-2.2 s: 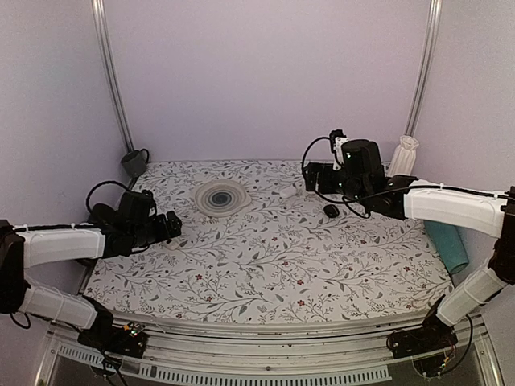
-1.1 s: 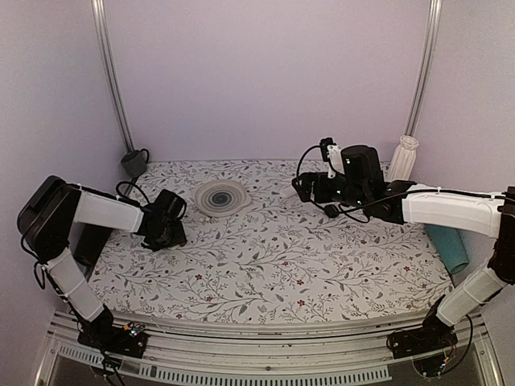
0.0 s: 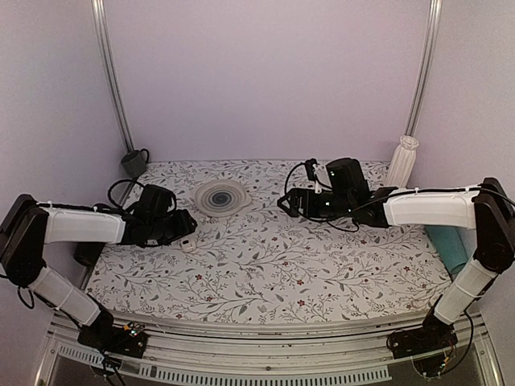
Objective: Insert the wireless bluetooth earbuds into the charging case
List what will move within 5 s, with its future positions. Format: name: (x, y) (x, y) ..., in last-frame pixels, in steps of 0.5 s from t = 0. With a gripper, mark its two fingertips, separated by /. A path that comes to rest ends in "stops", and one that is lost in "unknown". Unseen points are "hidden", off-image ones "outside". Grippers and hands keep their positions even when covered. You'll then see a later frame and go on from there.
white charging case: (188, 244) hidden hidden hidden (241, 219) (245, 216) (249, 214) (251, 216) (253, 216) (258, 212) (258, 207)
robot's left gripper: (180, 231)/(196, 224) (180, 243)/(197, 239) (184, 244)/(201, 243) (194, 245)/(205, 245) (229, 222)/(240, 223) (245, 214)/(255, 218) (246, 215)/(256, 221) (246, 217)/(256, 223) (242, 214)/(262, 228) (229, 211)/(244, 220) (235, 205)/(241, 209)
robot's right gripper: (279, 203)/(303, 205) (277, 204)/(301, 206) (275, 206)/(299, 206) (272, 206)/(296, 206) (262, 211)/(281, 212) (256, 210)/(272, 212) (248, 212)/(260, 214) (245, 214)/(251, 216) (247, 216)/(251, 217) (260, 202)/(264, 203) (258, 200)/(261, 199)

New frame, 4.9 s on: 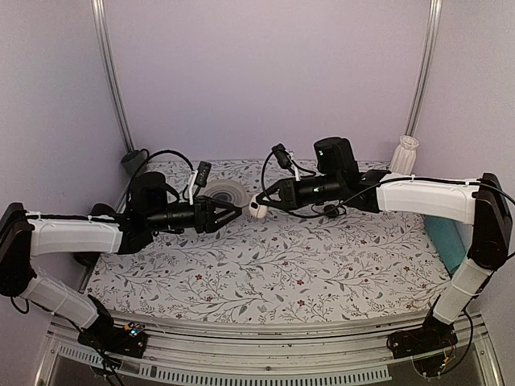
white charging case: (258, 207) (254, 207) (252, 203) (250, 203) (248, 204) (243, 198) (236, 187) (234, 185) stops
robot's left gripper: (234, 207)/(240, 211) (242, 206)/(244, 207) (246, 209)/(247, 210) (247, 208)/(246, 209) (246, 206)/(245, 206) (240, 203)/(240, 202) (235, 190)/(234, 190) (234, 189)/(233, 188) (234, 190)/(233, 189) (231, 187)/(229, 186) (231, 187)/(229, 186)
robot's right gripper: (258, 199)/(262, 199) (254, 200)/(256, 199) (250, 195)/(252, 194) (249, 198)/(250, 197) (247, 195)/(250, 193) (254, 196)/(265, 195) (250, 189)/(263, 190) (242, 187)/(255, 187) (238, 186)/(253, 188) (246, 186)/(261, 190) (245, 188)/(257, 191)

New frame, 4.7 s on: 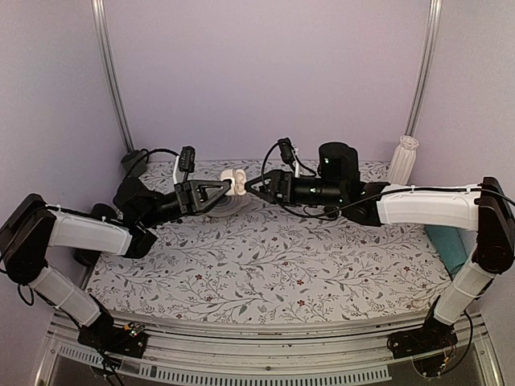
white charging case: (233, 182) (234, 182) (238, 183) (245, 183) (253, 183) (261, 183) (269, 183) (276, 183) (284, 183) (290, 183) (289, 183)
robot's left gripper: (231, 187)/(229, 186) (231, 187)/(230, 187) (231, 188)/(230, 187) (231, 187)/(230, 186) (232, 190)/(230, 188) (207, 190)/(220, 187) (200, 214)/(214, 215) (196, 214)/(211, 215) (198, 217)/(212, 218) (201, 212)/(211, 213) (196, 223)/(204, 223)
robot's right gripper: (246, 186)/(260, 190) (243, 189)/(253, 191) (240, 194)/(245, 196) (239, 189)/(242, 190) (242, 190)/(243, 190) (273, 181)/(275, 181) (291, 183)/(293, 184) (296, 188)/(298, 188) stops

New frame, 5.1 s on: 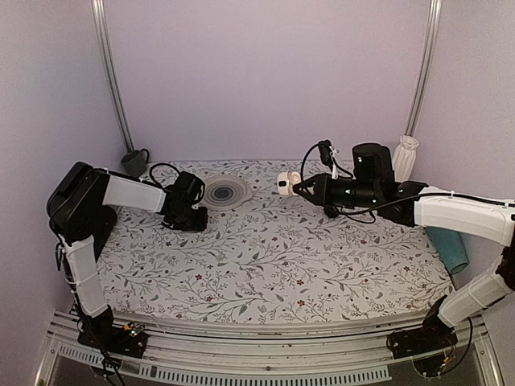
white charging case: (288, 183) (288, 190) (287, 191) (286, 193) (286, 195) (288, 195) (290, 194) (290, 195) (291, 195) (293, 193) (290, 190)
robot's left gripper: (198, 226)/(206, 226) (209, 242)/(215, 241) (204, 248)/(213, 247) (191, 251)/(201, 249) (205, 246)/(212, 245) (229, 243)/(236, 242) (223, 231)/(232, 230) (206, 231)/(216, 230) (216, 237)/(225, 237) (236, 237)/(245, 237) (255, 233)/(264, 233)
robot's right gripper: (296, 188)/(298, 189) (295, 195)/(297, 195) (294, 196)/(295, 197) (293, 198)/(295, 198) (293, 198)/(295, 199) (296, 198)/(298, 198) (297, 199)/(299, 199) (297, 200)/(299, 200) (297, 200)/(299, 200) (300, 197)/(302, 197) (303, 199)/(305, 199)

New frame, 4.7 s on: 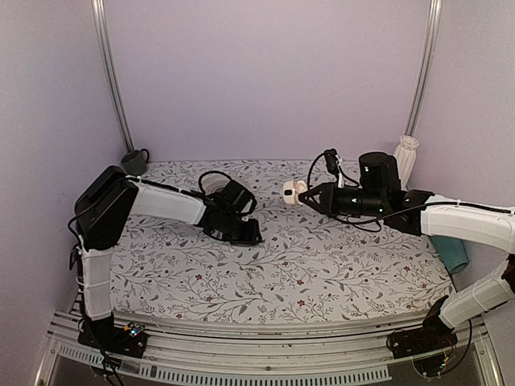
white charging case: (295, 192) (285, 187) (275, 186) (260, 211) (255, 219) (254, 219) (255, 222) (256, 223) (256, 223) (250, 223) (240, 219)
robot's left gripper: (252, 240)/(261, 240) (239, 207)/(248, 207) (238, 182)/(242, 195) (243, 201)/(240, 217) (249, 217)/(246, 230) (250, 226)/(249, 235) (253, 228)/(251, 238) (255, 227)/(253, 237) (255, 228)/(254, 233) (249, 230)/(248, 236) (240, 226)/(241, 232)
robot's right gripper: (301, 197)/(303, 198) (300, 187)/(302, 187) (283, 188)/(284, 186) (269, 210)/(271, 207) (264, 218)/(265, 215) (263, 218)/(264, 215) (262, 221)/(263, 218) (262, 221)/(264, 218) (263, 220)/(265, 217) (257, 220)/(264, 205) (251, 211)/(261, 196)

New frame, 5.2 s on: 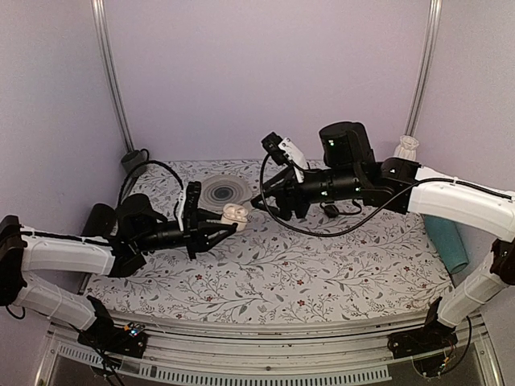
white charging case: (234, 216) (209, 196) (193, 186) (186, 182) (181, 184) (179, 186) (180, 187) (183, 189) (184, 190) (186, 189) (190, 190)
small black case: (331, 211) (331, 211) hidden (341, 185) stops
robot's left gripper: (234, 223)/(235, 229) (209, 202)/(212, 207) (194, 191)/(198, 197) (187, 188)/(191, 193) (182, 189)/(186, 194) (181, 192)/(185, 197) (181, 193)/(186, 198) (183, 195)/(187, 200) (186, 196)/(190, 201) (187, 195)/(191, 200) (191, 195)/(194, 200)
robot's right gripper: (253, 203)/(264, 188) (263, 197)/(282, 189) (254, 219)/(270, 216) (258, 238)/(271, 239) (252, 239)/(263, 243) (256, 241)/(266, 246) (250, 233)/(260, 238) (252, 233)/(262, 235) (247, 236)/(258, 235) (254, 238)/(262, 236) (255, 241)/(261, 239)

